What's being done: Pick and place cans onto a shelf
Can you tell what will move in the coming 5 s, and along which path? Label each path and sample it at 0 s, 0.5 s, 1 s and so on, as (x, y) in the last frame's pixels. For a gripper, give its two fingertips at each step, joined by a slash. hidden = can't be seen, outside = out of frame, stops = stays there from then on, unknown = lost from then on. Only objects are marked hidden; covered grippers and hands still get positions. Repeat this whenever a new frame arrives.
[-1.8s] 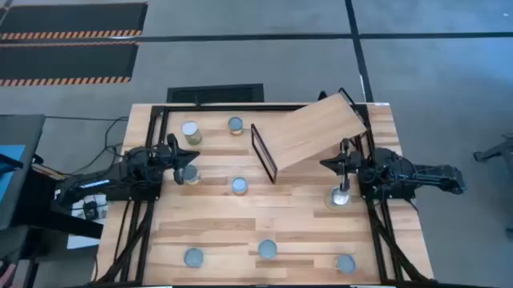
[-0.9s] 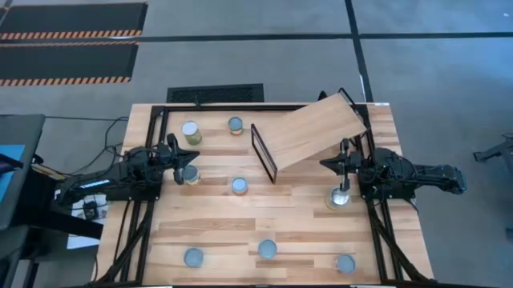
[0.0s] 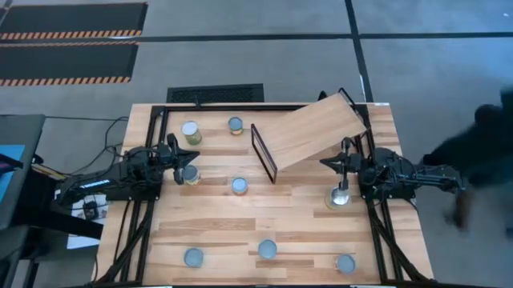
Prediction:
yellow and teal can: (337, 198) (337, 198) (337, 198) (337, 198) hidden hidden hidden (295, 198) (300, 152) (309, 113) (316, 106)
robot's right gripper: (320, 162)/(320, 160) (328, 154)/(328, 153) (321, 176)/(321, 175) (319, 195)/(319, 192) (330, 204)/(334, 197) (333, 204)/(338, 197) (333, 201)/(334, 199) (314, 208)/(314, 208) (303, 150)/(303, 149) (315, 113)/(315, 112) (321, 108)/(321, 108)

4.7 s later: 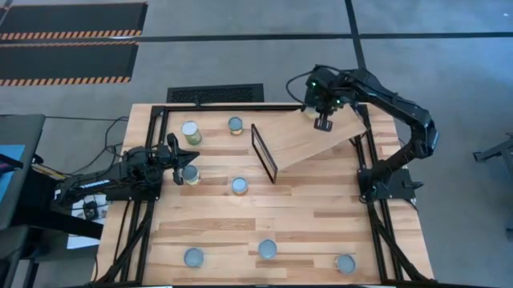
robot's right gripper: (318, 109)/(318, 109) (322, 107)/(322, 107) (322, 107)/(323, 103) (321, 106)/(323, 101) (319, 118)/(319, 117) (304, 152)/(304, 151) (294, 186)/(294, 185) (295, 214)/(295, 213) (301, 221)/(301, 220) (316, 238)/(316, 237) (338, 264)/(342, 262)

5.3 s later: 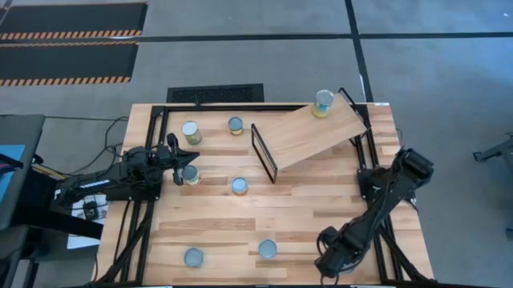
red and white can: (345, 263) (348, 262) hidden hidden hidden (362, 223) (362, 221) (363, 219) (364, 219) (365, 218) (363, 214)
robot's right gripper: (338, 266)/(343, 264) (333, 264)/(337, 261) (343, 265)/(345, 264) (359, 268)/(369, 264) (365, 256)/(365, 254) (334, 236)/(335, 234) (340, 221)/(337, 210) (354, 225)/(349, 216) (360, 223)/(356, 216) (364, 221)/(363, 219) (353, 219)/(353, 219)

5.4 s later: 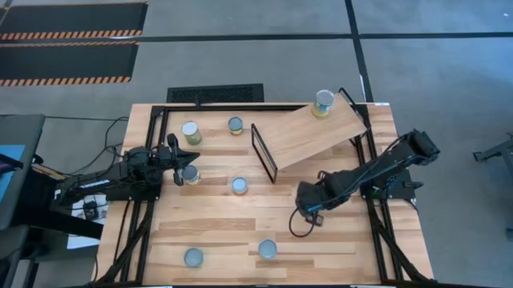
red and white can: hidden hidden hidden hidden (305, 187) (305, 187) (305, 187) (303, 185) (293, 178) hidden hidden
robot's right gripper: (312, 201)/(313, 201) (304, 196)/(304, 195) (299, 192)/(302, 187) (292, 187)/(295, 182) (297, 192)/(297, 192) (300, 191)/(303, 185) (303, 195)/(306, 188) (304, 199)/(304, 198) (296, 159)/(296, 158) (298, 120)/(299, 119) (297, 116)/(297, 115)

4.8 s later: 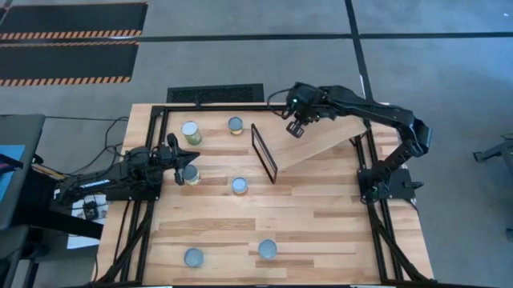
can with multicoloured label: (191, 175) (191, 175) (191, 175) (191, 175) (191, 175) (191, 175) (191, 175) hidden hidden hidden (234, 181)
robot's left gripper: (200, 154)/(200, 154) (201, 154)/(201, 154) (201, 154)/(201, 154) (201, 154)/(201, 154) (201, 157)/(201, 157) (204, 165)/(204, 165) (219, 171)/(219, 171) (201, 170)/(201, 172) (192, 175)/(195, 179) (193, 176)/(195, 180) (223, 182)/(223, 182)
robot's right gripper: (297, 116)/(297, 115) (297, 114)/(297, 113) (297, 113)/(300, 110) (291, 118)/(292, 117) (290, 149)/(290, 148) (295, 171)/(295, 170) (303, 177)/(303, 177) (306, 180)/(306, 180) (305, 182)/(305, 181) (305, 176)/(305, 176) (305, 176)/(305, 176)

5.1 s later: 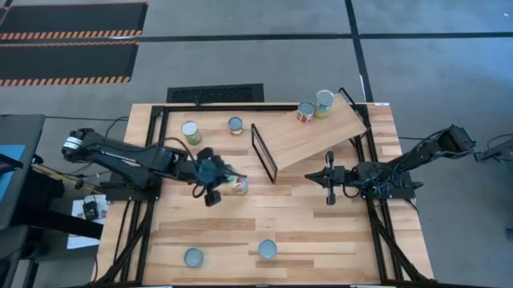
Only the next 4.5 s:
can with multicoloured label: (234, 181) (252, 149) (268, 126) (285, 121) (287, 119) (288, 119) stops
robot's left gripper: (229, 178)/(229, 178) (247, 149)/(247, 149) (264, 128)/(264, 128) (283, 125)/(283, 125) (284, 122)/(284, 123) (287, 119)/(287, 122) (288, 115)/(288, 119) (279, 117)/(279, 119) (282, 129)/(282, 129) (288, 122)/(288, 122)

